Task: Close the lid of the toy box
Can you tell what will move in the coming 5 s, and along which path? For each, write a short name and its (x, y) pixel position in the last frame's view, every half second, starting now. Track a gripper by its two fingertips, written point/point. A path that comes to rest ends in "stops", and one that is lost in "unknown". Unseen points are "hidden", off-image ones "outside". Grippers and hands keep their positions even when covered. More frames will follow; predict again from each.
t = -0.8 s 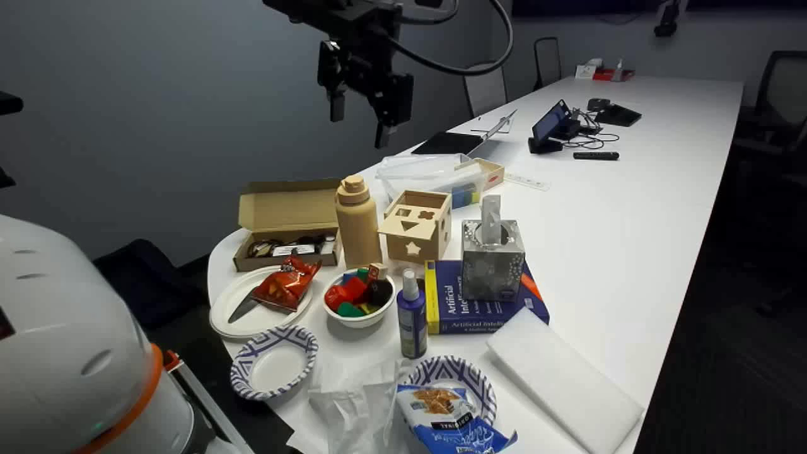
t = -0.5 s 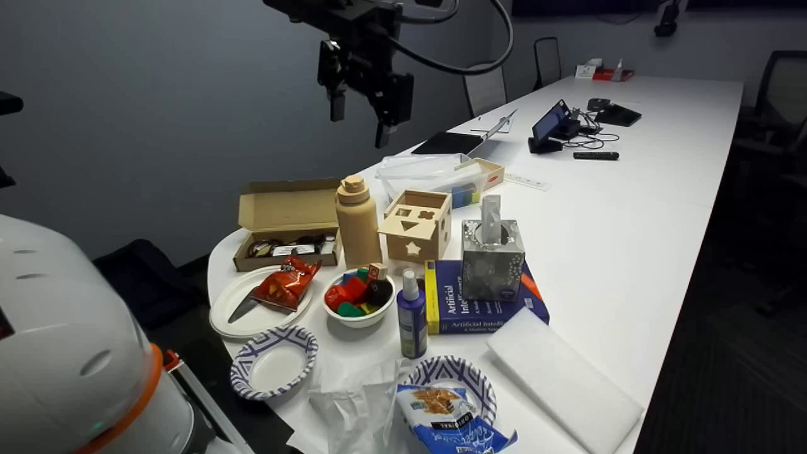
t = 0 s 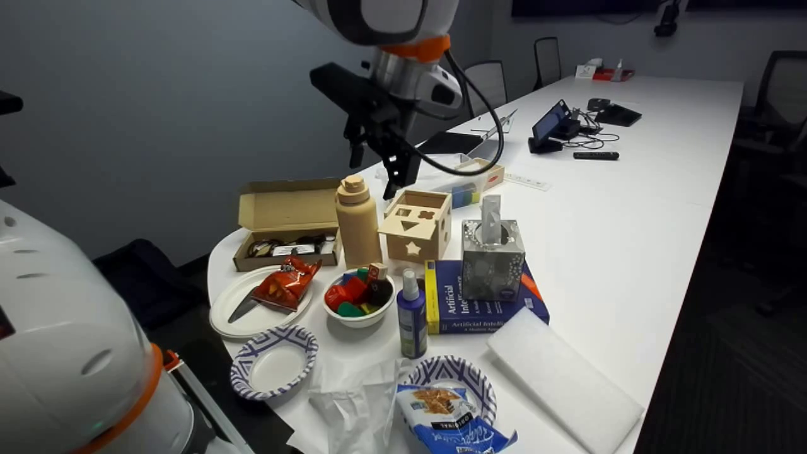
gripper: (388, 199)/(356, 171) (407, 239)/(381, 211) (417, 255)/(391, 231) (428, 262)/(402, 240) (434, 262)/(410, 240) (436, 260)/(413, 238) (435, 266)/(413, 244) (427, 265)/(406, 242) (424, 258)/(403, 236) (427, 254)/(403, 233) (432, 247)/(407, 227)

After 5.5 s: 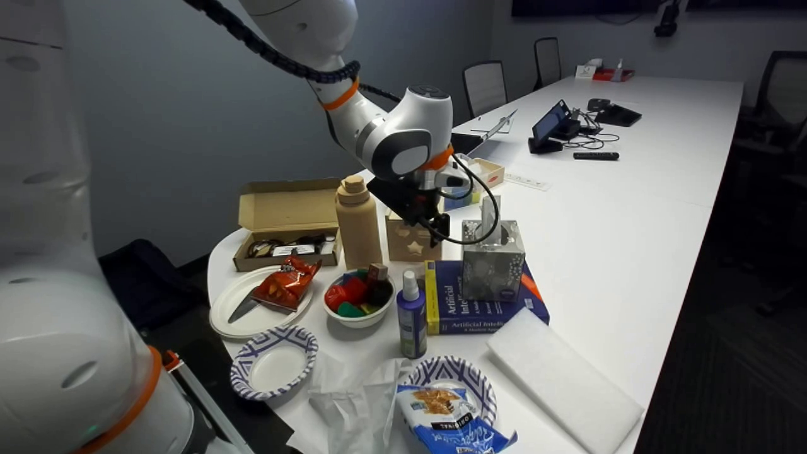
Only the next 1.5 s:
gripper: (433, 245)/(408, 225) (440, 238)/(415, 219) (439, 216)/(413, 198) (437, 210)/(410, 192)

